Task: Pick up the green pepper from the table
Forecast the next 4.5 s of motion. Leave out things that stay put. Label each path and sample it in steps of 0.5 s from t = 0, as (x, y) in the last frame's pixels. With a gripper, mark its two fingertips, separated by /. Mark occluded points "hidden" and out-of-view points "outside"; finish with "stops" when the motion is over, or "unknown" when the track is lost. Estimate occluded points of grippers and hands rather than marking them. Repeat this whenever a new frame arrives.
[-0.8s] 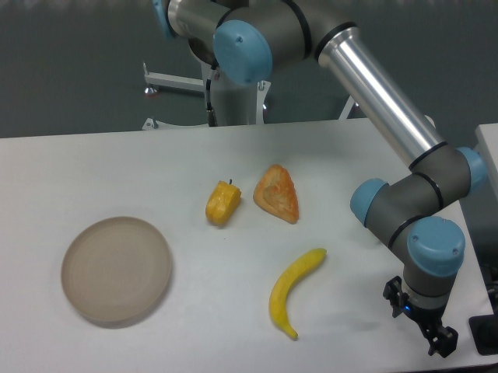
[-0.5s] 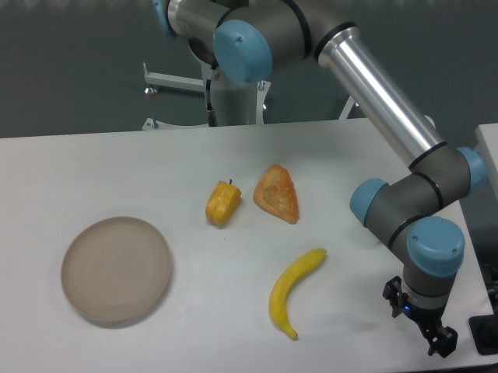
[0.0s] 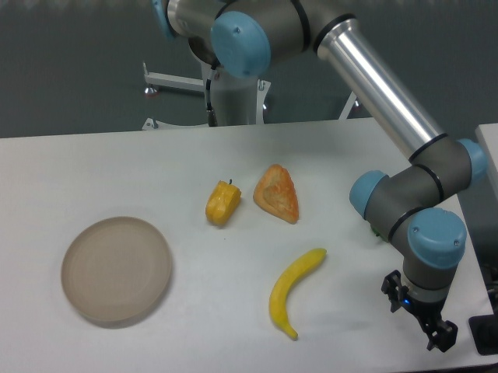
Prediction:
gripper: (431, 345)/(398, 310) (427, 322)/(392, 288) (434, 255)/(396, 227) (435, 218)/(398, 196) (422, 217)/(387, 195) (416, 222)/(381, 200) (414, 224)/(379, 203) (403, 222)/(390, 214) (409, 222)/(396, 214) (405, 219)/(391, 210)

